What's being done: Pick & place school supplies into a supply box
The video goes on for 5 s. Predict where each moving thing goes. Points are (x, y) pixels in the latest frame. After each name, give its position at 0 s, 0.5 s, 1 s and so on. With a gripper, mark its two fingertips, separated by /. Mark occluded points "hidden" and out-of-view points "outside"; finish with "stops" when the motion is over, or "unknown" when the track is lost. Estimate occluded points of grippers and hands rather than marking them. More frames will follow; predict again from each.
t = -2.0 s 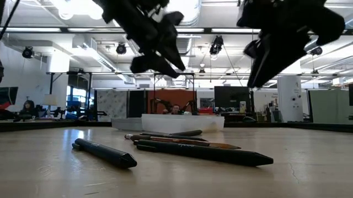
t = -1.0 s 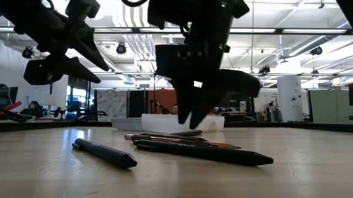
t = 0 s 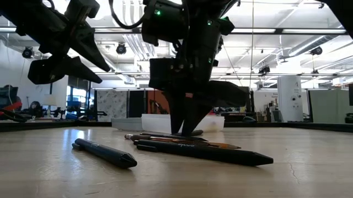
black pen: (185, 134) (189, 118) (192, 102) (195, 94) (192, 112) hidden hidden hidden hidden hidden hidden
black pen: (104, 153) (104, 153) (104, 153) (104, 153) (104, 153) (104, 153) (104, 153) (104, 153) (106, 152) (93, 149) (70, 145)
robot's left gripper: (101, 80)/(108, 71) (102, 80)/(109, 70) (102, 80)/(109, 70) (103, 79)/(110, 69) (105, 76)/(112, 66) (104, 75)/(110, 65) (91, 46)/(82, 31) (90, 98)/(73, 94) (95, 138)/(73, 142) (90, 157)/(74, 160) (70, 146)/(68, 146)
robot's right gripper: (183, 139)/(176, 135) (203, 143)/(200, 142) (205, 121)/(204, 121) (194, 99)/(194, 98) (182, 115)/(179, 113) (183, 105)/(179, 101) (192, 92)/(191, 94) (205, 80)/(208, 82) (208, 82)/(210, 83) (199, 81)/(202, 81) (187, 78)/(191, 80)

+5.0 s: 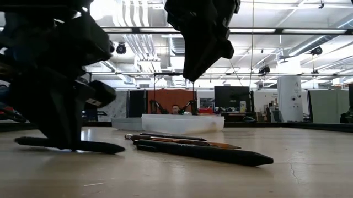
black pen: (70, 145) (132, 96) (176, 85) hidden hidden hidden hidden hidden hidden hidden hidden
black pen: (174, 137) (174, 137) (174, 137) (174, 137) (174, 137) (174, 137) (174, 137) (175, 138) (176, 138) (178, 138) (179, 118)
robot's left gripper: (70, 146)/(68, 146) (139, 95)/(140, 95) (181, 85)/(181, 84) (176, 103)/(181, 99) (141, 66)/(145, 59) (121, 45)/(122, 33) (103, 12)/outside outside outside outside outside
robot's right gripper: (187, 78)/(191, 80) (226, 73)/(228, 73) (258, 79)/(261, 79) (256, 70)/(258, 71) (212, 92)/(216, 94) (181, 125)/(192, 127) (172, 131)/(179, 132) (172, 137)/(181, 137) (165, 126)/(174, 127) (172, 146)/(181, 145) (182, 144)/(183, 144)

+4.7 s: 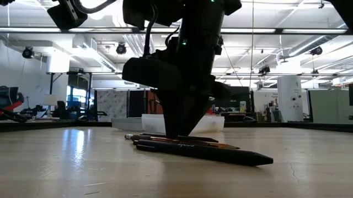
black pen: (179, 138) (179, 104) (187, 91) hidden hidden hidden hidden hidden hidden hidden hidden
orange pencil with eraser: (183, 142) (183, 142) (183, 142) (183, 142) (183, 142) (183, 142) (183, 142) (183, 142) (183, 142) (185, 134) (183, 105)
robot's left gripper: outside outside outside (113, 17)/(112, 2) (118, 22)/(117, 10) (120, 64)/(116, 56) (154, 83)/(150, 77) (161, 123)/(154, 121) (162, 142)/(155, 143) (158, 145)/(158, 146) (183, 95)/(183, 95)
robot's right gripper: (176, 146)/(184, 144) (183, 127)/(183, 127) (196, 86)/(197, 86) (193, 102)/(192, 101) (190, 95)/(188, 92) (221, 59)/(222, 61) (258, 68)/(259, 69) (267, 78)/(268, 76) (281, 89)/(280, 87) (286, 94)/(286, 91) (279, 92)/(281, 89)

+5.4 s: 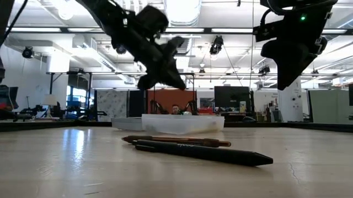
orange pen: (176, 141) (176, 141) (176, 141) (176, 141) (183, 139) (190, 104) (190, 103) hidden hidden hidden hidden
black pen with white logo: (203, 153) (203, 153) (203, 153) (203, 153) (203, 153) (203, 153) (203, 153) (203, 153) (203, 153) (199, 145) (191, 125)
robot's left gripper: (184, 86)/(184, 86) (182, 90)/(182, 90) (145, 72)/(145, 72) (96, 64)/(96, 64) (76, 59)/(76, 59) (85, 78)/(85, 78) (108, 78)/(108, 78) (140, 75)/(140, 75) (182, 113)/(173, 108) (185, 144)/(177, 147) (176, 142)/(176, 142)
robot's right gripper: (281, 89)/(285, 86) (276, 91)/(279, 89) (227, 103)/(227, 109) (175, 141)/(183, 138) (186, 161)/(186, 160) (188, 96)/(188, 95) (195, 103)/(195, 102) (199, 94)/(196, 89) (216, 72)/(215, 68) (222, 75)/(220, 71) (225, 71)/(224, 65)

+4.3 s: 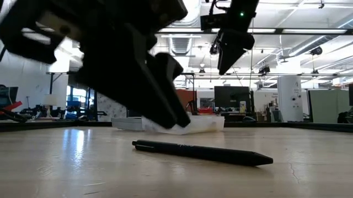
black pen with white logo: (203, 153) (194, 133) (185, 113) (178, 97) hidden hidden hidden hidden hidden hidden hidden
translucent supply box with grey lid: (168, 124) (168, 124) (168, 124) (168, 124) (168, 124) (168, 124) (168, 124) (172, 118) (178, 108) (186, 116) (193, 119)
robot's left gripper: (184, 119)/(173, 118) (179, 152)/(177, 152) (185, 93)/(186, 92) (177, 102)/(181, 99) (143, 88)/(150, 85) (114, 106)/(118, 104) (124, 125)/(125, 125) (133, 127)/(134, 127) (162, 94)/(162, 93) (182, 97)/(182, 96) (196, 115)/(197, 114)
robot's right gripper: (221, 74)/(220, 70) (223, 75)/(221, 69) (229, 65)/(229, 59) (235, 64)/(236, 59) (242, 61)/(245, 61) (243, 98)/(248, 100) (230, 124)/(230, 124) (221, 131)/(221, 131) (219, 130)/(220, 131) (237, 117)/(237, 117) (239, 106)/(240, 106)

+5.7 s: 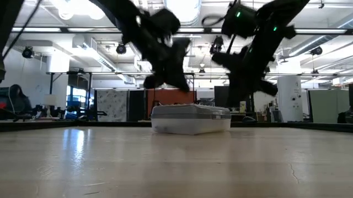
robot's left gripper: (187, 92)/(187, 91) outside outside (91, 13)/(90, 11) (85, 33)/(85, 31) (88, 64)/(88, 63) (86, 90)/(85, 89) (82, 106)/(81, 105) (79, 113)/(78, 113) stops
robot's right gripper: (227, 109)/(227, 109) (244, 0)/(244, 0) outside (282, 16)/(282, 16) (282, 36)/(282, 36) (278, 54)/(278, 54) (277, 60)/(277, 60) stops

